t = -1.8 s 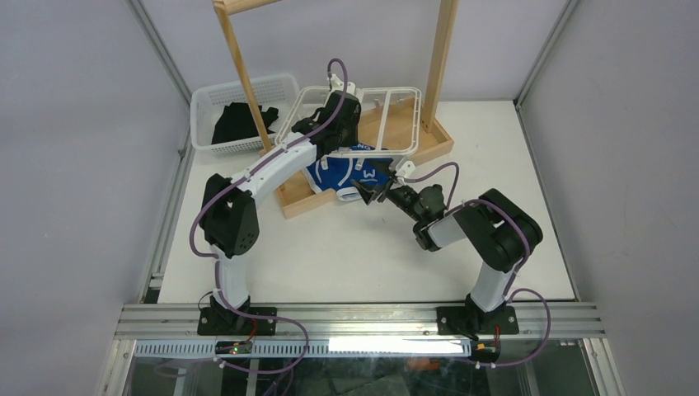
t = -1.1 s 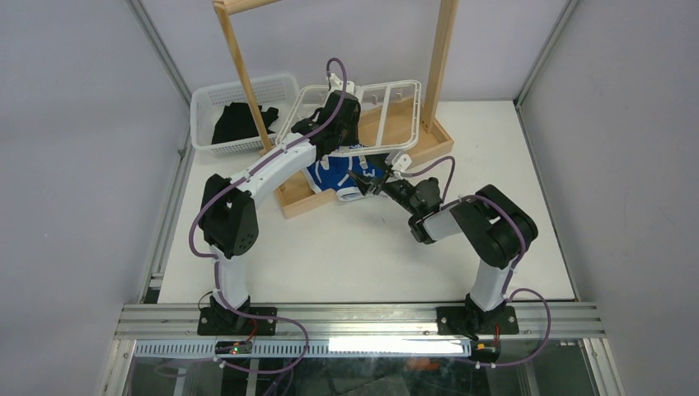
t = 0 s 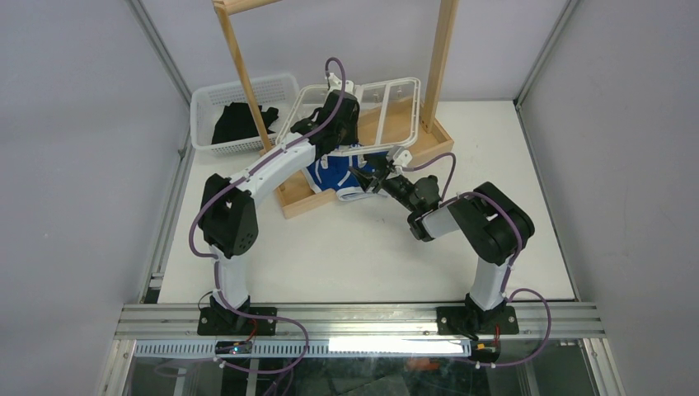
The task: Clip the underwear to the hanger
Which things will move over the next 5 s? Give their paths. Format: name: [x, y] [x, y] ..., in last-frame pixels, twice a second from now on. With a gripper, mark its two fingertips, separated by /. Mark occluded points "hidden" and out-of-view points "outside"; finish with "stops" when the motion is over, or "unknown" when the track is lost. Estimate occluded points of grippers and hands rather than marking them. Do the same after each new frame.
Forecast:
white clip hanger: [353, 118] [356, 119] [360, 121] [363, 121] [363, 118] [363, 120] [363, 127] stops
robot's right gripper: [349, 164]/[359, 153] [356, 167]/[367, 154] [354, 173]/[364, 155] [346, 172]/[355, 152] [344, 165]/[353, 148] [347, 158]/[355, 146] [357, 173]/[358, 173] [350, 179]/[361, 163] [346, 169]/[355, 153] [351, 161]/[359, 151] [353, 172]/[359, 163]

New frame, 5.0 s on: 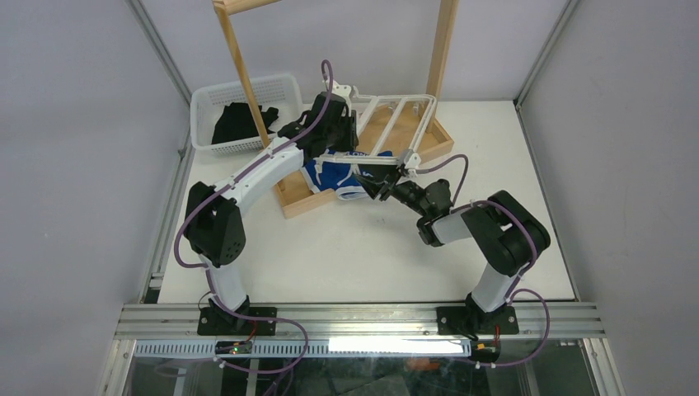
white clip hanger: [367, 129] [368, 126] [368, 125] [368, 126] [368, 125] [369, 126] [378, 134] [392, 141] [397, 137] [388, 139] [387, 139]
robot's left gripper: [351, 142]/[358, 143] [353, 141]/[360, 141] [354, 141]/[360, 142] [354, 141]/[360, 142] [354, 141]/[361, 142] [354, 141]/[361, 142] [362, 150]/[369, 151] [383, 155]/[389, 156] [386, 149]/[396, 152] [365, 132]/[387, 137] [340, 196]/[359, 200]
robot's right gripper: [353, 173]/[359, 164] [347, 177]/[354, 163] [348, 172]/[356, 157] [349, 171]/[358, 156] [350, 167]/[357, 154] [354, 159]/[354, 159] [364, 170]/[364, 169] [386, 176]/[387, 175] [392, 171]/[393, 171] stops

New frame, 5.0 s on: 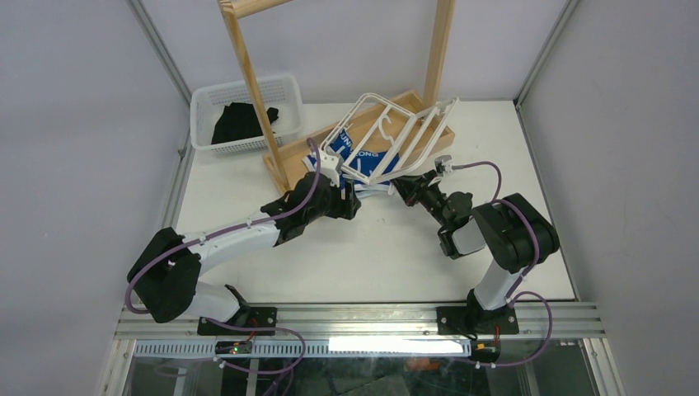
blue underwear: [352, 166] [351, 166] [351, 164] [350, 167] [343, 173] [336, 182] [332, 187] stops
robot's left gripper: [340, 198]/[359, 202] [342, 194]/[363, 193] [349, 187]/[366, 184] [349, 187]/[349, 187] [334, 203]/[335, 203] [321, 217]/[321, 217] [314, 223]/[315, 223] [319, 212]/[332, 215] [345, 214]/[367, 221] [349, 204]/[368, 210] [352, 212]/[352, 212]

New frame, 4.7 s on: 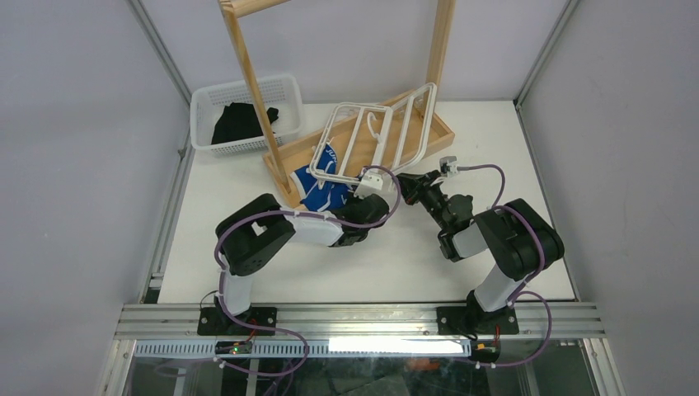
white clip hanger: [376, 138] [373, 138] [372, 139] [375, 143] [377, 147] [378, 148] [379, 149] [378, 149] [375, 150] [374, 153] [374, 156]
blue underwear: [328, 190] [332, 192] [336, 195] [339, 200] [341, 205] [341, 206] [340, 204] [338, 203] [340, 209] [340, 214] [342, 217]
robot's left gripper: [354, 205]/[356, 206] [364, 216]/[364, 216] [368, 251]/[369, 252] [358, 232]/[374, 247] [356, 212]/[372, 222] [373, 214]/[391, 224] [378, 213]/[389, 219] [378, 232]/[379, 232] [385, 252]/[385, 252] [380, 243]/[389, 254] [364, 224]/[379, 236]
robot's right gripper: [395, 171]/[396, 171] [395, 171]/[396, 171] [395, 171]/[396, 170] [396, 171]/[397, 171] [404, 184]/[405, 184] [405, 188]/[406, 188] [405, 188]/[405, 188] [405, 188]/[405, 188] [405, 188]/[405, 188] [404, 193]/[405, 193] [406, 198]/[407, 198]

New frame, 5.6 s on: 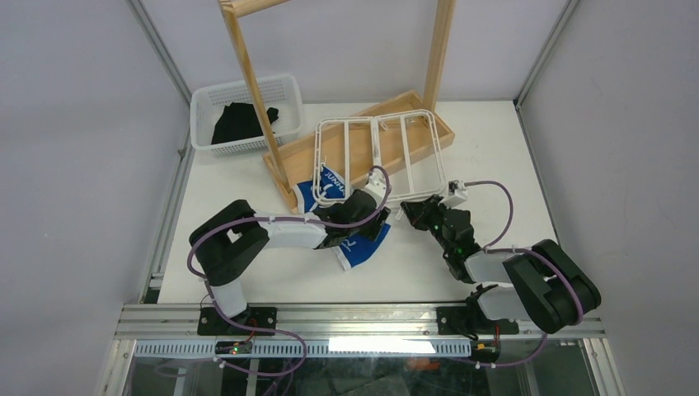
blue underwear: [343, 217] [341, 213] [341, 213] [341, 217] [347, 222] [358, 229] [356, 231] [354, 232] [355, 232] [358, 231] [360, 229]
robot's left gripper: [364, 215]/[379, 225] [366, 215]/[381, 224] [375, 219]/[375, 219] [373, 227]/[373, 227] [379, 222]/[379, 222] [384, 227]/[385, 228] [379, 227]/[380, 227] [370, 242]/[371, 242] [379, 234]/[379, 234] [382, 229]/[383, 229] [384, 226]/[385, 226]

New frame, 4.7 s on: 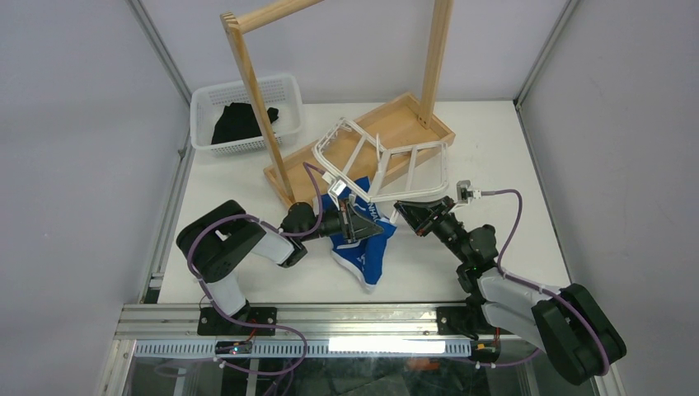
robot's left gripper: [383, 227]/[384, 228] [385, 225]/[385, 225] [385, 222]/[386, 223] [387, 217]/[387, 217] [387, 214]/[387, 214] [386, 223]/[388, 224] [365, 238]/[372, 241] [340, 210]/[354, 214] [323, 199]/[341, 201] [316, 201]/[335, 203] [317, 200]/[332, 202]
robot's right gripper: [395, 202]/[396, 202] [396, 202]/[396, 201] [396, 202]/[396, 202] [395, 203]/[396, 202] [392, 207]/[398, 200] [421, 202]/[433, 207] [434, 208]/[448, 217] [428, 193]/[453, 201] [388, 182]/[412, 185] [376, 188]/[391, 189] [392, 185]/[398, 186]

